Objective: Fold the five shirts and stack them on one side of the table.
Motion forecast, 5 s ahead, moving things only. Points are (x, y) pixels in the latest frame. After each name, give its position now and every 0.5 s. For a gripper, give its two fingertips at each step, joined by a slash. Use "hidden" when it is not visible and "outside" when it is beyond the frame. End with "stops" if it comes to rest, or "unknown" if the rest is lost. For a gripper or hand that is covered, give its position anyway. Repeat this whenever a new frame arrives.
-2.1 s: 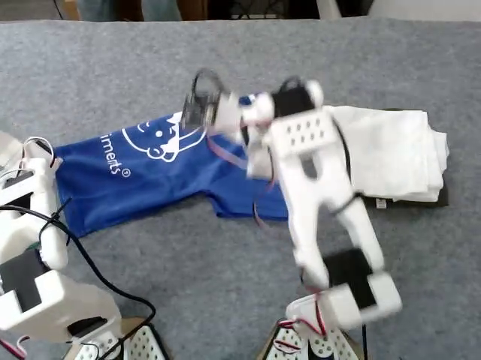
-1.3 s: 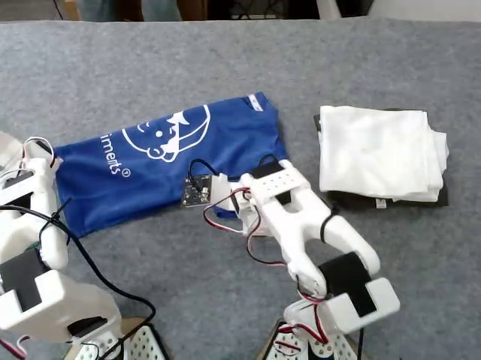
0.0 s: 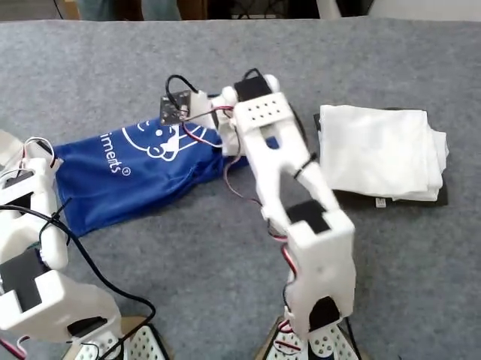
blue printed shirt: (165, 159) (164, 158) (162, 157) (161, 157) (161, 157) (160, 157) (155, 155) (166, 151) (192, 144) (202, 141) (203, 140)
left gripper: (57, 169)/(54, 173) (57, 169)/(54, 173) (57, 169)/(54, 173) (56, 164)/(52, 171) (56, 150)/(47, 169) (87, 189)/(66, 196) (76, 175)/(70, 180) (111, 137)/(107, 142) (202, 111)/(197, 115) (248, 110)/(238, 118) (225, 107)/(210, 119)
right gripper: (230, 144)/(236, 146) (219, 131)/(225, 133) (205, 124)/(211, 127) (191, 136)/(198, 140) (204, 113)/(215, 124) (200, 108)/(215, 117) (221, 98)/(237, 106) (292, 80)/(308, 85) (360, 75)/(377, 79) (375, 74)/(392, 80) (334, 83)/(351, 89)

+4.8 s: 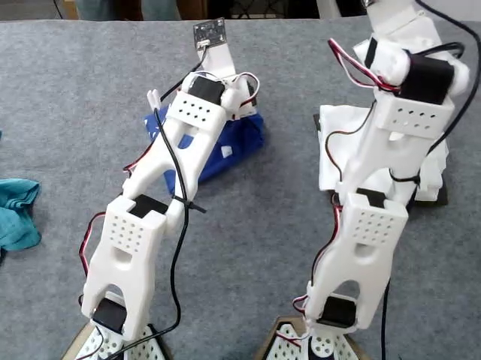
blue printed shirt: (203, 140) (203, 139) (205, 138) (205, 138) (204, 139) (203, 139) (203, 139) (203, 139) (262, 131) (342, 135) (382, 146)
left gripper: (255, 103)/(238, 119) (179, 111)/(168, 121) (151, 114)/(143, 121) (136, 113)/(128, 120) (107, 111)/(101, 117) (90, 110)/(84, 115) (90, 110)/(84, 115) (90, 110)/(84, 115) (90, 110)/(84, 115) (90, 110)/(84, 115) (63, 113)/(57, 119)
right gripper: (374, 74)/(391, 79) (274, 98)/(291, 103) (235, 120)/(253, 123) (236, 129)/(256, 129) (235, 131)/(258, 126) (235, 132)/(258, 126) (238, 133)/(253, 129) (240, 133)/(248, 132) (290, 114)/(297, 114) (380, 120)/(388, 121) (430, 132)/(439, 134)

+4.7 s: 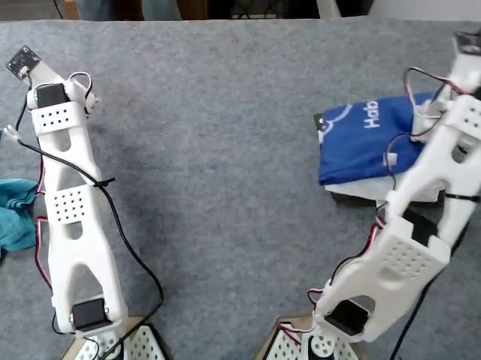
blue printed shirt: (380, 139) (384, 150) (386, 156) stops
red shirt: hidden hidden hidden hidden hidden hidden (161, 198) (170, 207) (170, 209) (184, 184) (205, 161)
left gripper: (90, 110)/(84, 115) (45, 115)/(38, 122) (18, 119)/(11, 126) outside outside outside (217, 160)/(207, 177) (109, 160)/(92, 178) outside outside outside
right gripper: (427, 129)/(434, 130) (433, 135)/(442, 137) (423, 129)/(437, 133) (396, 115)/(416, 120) (386, 130)/(406, 135) (388, 131)/(407, 136) (388, 131)/(407, 136) (326, 132)/(346, 133) (176, 203)/(191, 209) (172, 184)/(182, 187) (208, 159)/(216, 159)

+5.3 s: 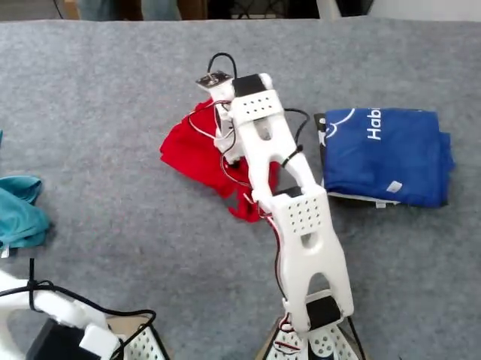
red shirt: (222, 156) (219, 157) (219, 157) (217, 156) (210, 143) (206, 130) (214, 129) (221, 130) (225, 130) stops
left gripper: outside outside outside outside (50, 223)/(35, 237) (114, 182)/(98, 194) (178, 147)/(165, 160) (201, 139)/(189, 166) (211, 151)/(194, 169) (213, 158)/(200, 174) (216, 165)/(207, 175)
right gripper: (229, 164)/(239, 162) (203, 124)/(218, 126) (188, 137)/(200, 138) (185, 132)/(193, 132) (177, 100)/(183, 100) (180, 83)/(186, 83) (200, 87)/(206, 87) (213, 90)/(219, 90) (221, 95)/(227, 96) (222, 96)/(228, 97) (225, 94)/(232, 96)

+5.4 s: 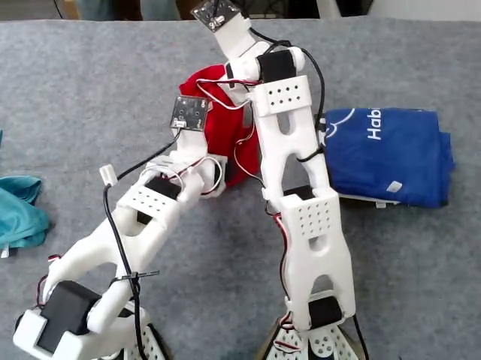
red shirt: (229, 127) (187, 126) (146, 124) (104, 123) (100, 129) (97, 133) (96, 133) (109, 129) (139, 126) (145, 126) (144, 126)
left gripper: (219, 171)/(213, 175) (159, 157)/(154, 161) (99, 142)/(94, 147) (39, 128)/(35, 133) (36, 147)/(32, 152) (36, 163)/(31, 168) (36, 165)/(32, 169) (42, 128)/(39, 135) (57, 90)/(50, 106) (49, 100)/(34, 116) (42, 113)/(22, 129)
right gripper: (228, 92)/(236, 94) (222, 91)/(232, 96) (215, 91)/(229, 97) (209, 90)/(225, 99) (188, 114)/(204, 121) (176, 132)/(191, 136) (180, 135)/(188, 137) (197, 119)/(206, 121) (265, 86)/(280, 87) (242, 114)/(260, 115) (222, 137)/(239, 137)

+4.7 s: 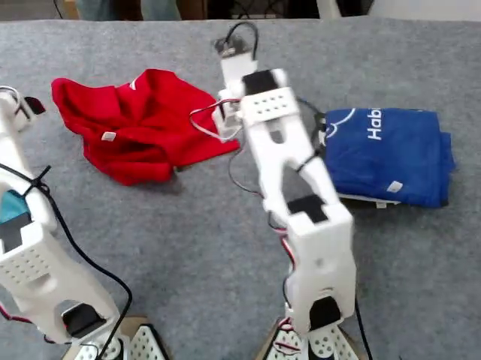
red shirt: (144, 126) (144, 126) (144, 126) (188, 111) (219, 110) (225, 127) (228, 141) (228, 148) stops
left gripper: (44, 109)/(24, 124) (41, 116)/(21, 132) (45, 124)/(26, 135) (104, 119)/(89, 131) (129, 152)/(112, 161) (118, 177)/(103, 187) (121, 166)/(107, 181) (139, 144)/(128, 162) (144, 151)/(137, 159) (149, 138)/(140, 149) (148, 141)/(142, 148)
right gripper: (222, 132)/(240, 132) (222, 141)/(238, 139) (228, 137)/(234, 137) (270, 67)/(276, 68) (232, 19)/(239, 19) (223, 23)/(230, 22) (253, 64)/(259, 63) (274, 110)/(280, 111) stops

